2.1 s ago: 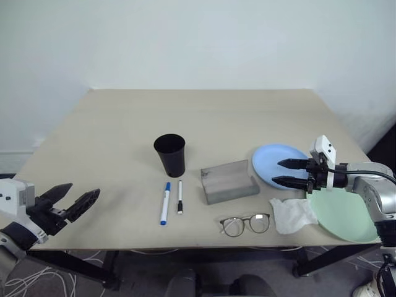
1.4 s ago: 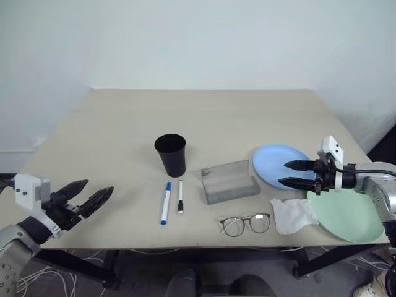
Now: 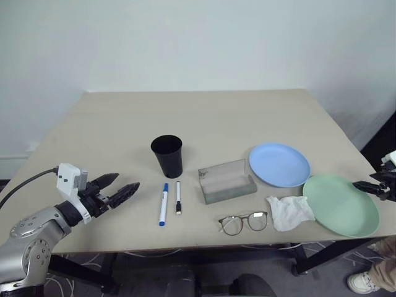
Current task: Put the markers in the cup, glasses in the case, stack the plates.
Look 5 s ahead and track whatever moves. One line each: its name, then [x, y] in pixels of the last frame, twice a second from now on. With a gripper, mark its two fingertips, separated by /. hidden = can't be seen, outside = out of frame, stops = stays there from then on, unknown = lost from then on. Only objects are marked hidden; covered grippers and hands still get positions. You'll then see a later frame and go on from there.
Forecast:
green plate: [341, 205] [337, 203] [337, 203] [338, 203] [339, 191] [342, 180] [325, 168] [294, 154] [273, 147] [275, 152] [276, 155]
blue plate: [280, 165] [276, 163] [276, 163] [276, 163] [275, 160] stops
right gripper: [369, 175]/[353, 183] [376, 185]/[358, 192] [366, 194]/[360, 196] [364, 195]/[360, 195] [368, 182]/[365, 181] [375, 173]/[372, 172] [357, 163]/[355, 162] [324, 148]/[322, 147] [302, 140]/[300, 139] [301, 140]/[299, 140] [300, 141]/[296, 144]

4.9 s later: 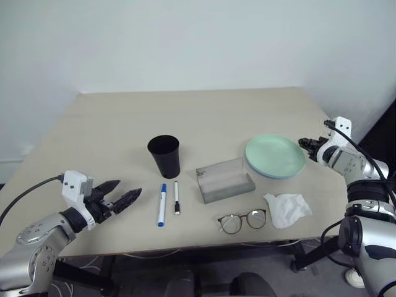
white tissue: [286, 210] [286, 210] [286, 210] [286, 210] [288, 210] [271, 173] [269, 157] [274, 154] [276, 156] [277, 159] [279, 159]
left gripper: [120, 181]/[142, 189] [118, 175]/[140, 185] [127, 177]/[147, 192] [129, 176]/[148, 192] [129, 176]/[148, 192] [130, 175]/[150, 191] [131, 173]/[150, 190] [151, 175]/[167, 194] [185, 177]/[197, 200] [218, 180]/[226, 206] [236, 190]/[241, 217]
right gripper: [301, 140]/[298, 142] [296, 144]/[286, 153] [297, 177]/[295, 192] [295, 191]/[292, 206] [298, 196]/[294, 202] [285, 157]/[279, 164] [280, 147]/[277, 150] [282, 149]/[281, 154] [280, 159]/[281, 168] [278, 168]/[281, 182] [275, 168]/[280, 190]

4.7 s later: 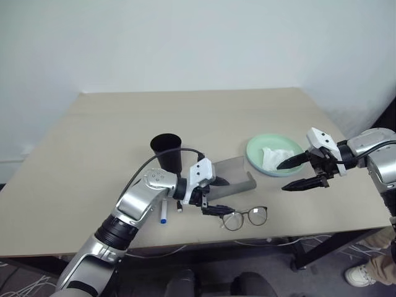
eyeglasses: [244, 218] [244, 218] [244, 218] [244, 218] [249, 214] [239, 194] [228, 179] [231, 183] [232, 188] stops
gray glasses case: [227, 179] [227, 179] [227, 179] [227, 179] [227, 179] [228, 179] [230, 178] [231, 178] [233, 182] stops
left gripper: [230, 184]/[235, 210] [241, 194]/[245, 221] [247, 203]/[250, 224] [249, 209]/[251, 222] [251, 210]/[252, 214] [241, 190]/[242, 194] [229, 175]/[230, 179] [233, 180]/[233, 183] [235, 186]/[235, 189] [235, 189]/[236, 195] [236, 168]/[238, 173]
right gripper: [277, 168]/[282, 189] [274, 167]/[279, 191] [273, 166]/[277, 191] [272, 165]/[275, 191] stops

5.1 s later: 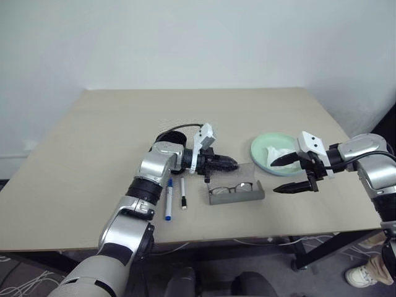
gray glasses case: [235, 184] [237, 184] [237, 186] [239, 192] stops
left gripper: [237, 163]/[238, 167] [223, 150]/[223, 153] [229, 161]/[230, 164] [233, 181]/[233, 183] [230, 190]/[231, 192] [219, 177]/[220, 179] [195, 173]/[203, 179] [180, 178]/[196, 185] [180, 183]/[197, 189] [182, 187]/[196, 191] [185, 192]/[194, 194]
right gripper: [270, 165]/[273, 191] [273, 161]/[276, 186] [273, 161]/[275, 186] [272, 160]/[273, 186] [270, 159]/[272, 184] [268, 159]/[270, 184] [267, 160]/[269, 185] [265, 161]/[267, 185] stops

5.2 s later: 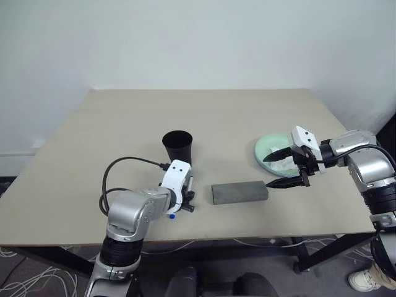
left gripper: [187, 193]/[194, 195] [192, 187]/[198, 190] [207, 163]/[214, 167] [212, 145]/[218, 148] [201, 153]/[211, 158] [190, 174]/[207, 182] [189, 187]/[201, 194] [189, 193]/[198, 200] [186, 189]/[196, 194] stops

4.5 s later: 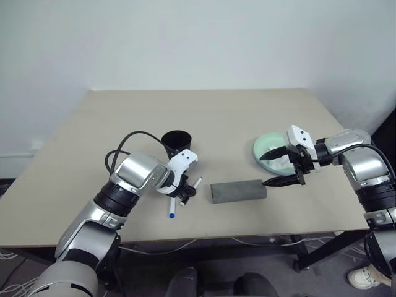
black-capped white marker: [192, 192] [193, 193] [195, 194] [198, 174] [200, 138] [191, 104] [185, 112] [178, 119] hidden hidden [182, 156]
blue-capped white marker: [173, 197] [167, 199] [160, 200] [157, 199] stops
left gripper: [186, 189]/[195, 194] [188, 190]/[195, 195] [190, 191]/[196, 195] [195, 172]/[200, 176] [198, 138]/[202, 141] [189, 106]/[193, 109] [183, 113]/[187, 115] [176, 119]/[181, 121] [172, 119]/[189, 126] [166, 110]/[191, 119] [140, 166]/[163, 173]
right gripper: [259, 159]/[262, 184] [259, 159]/[262, 184] [259, 160]/[262, 184] [259, 158]/[262, 183] [259, 155]/[261, 180] [259, 150]/[261, 174] [259, 144]/[261, 168] [259, 137]/[262, 162] [260, 131]/[262, 155] stops

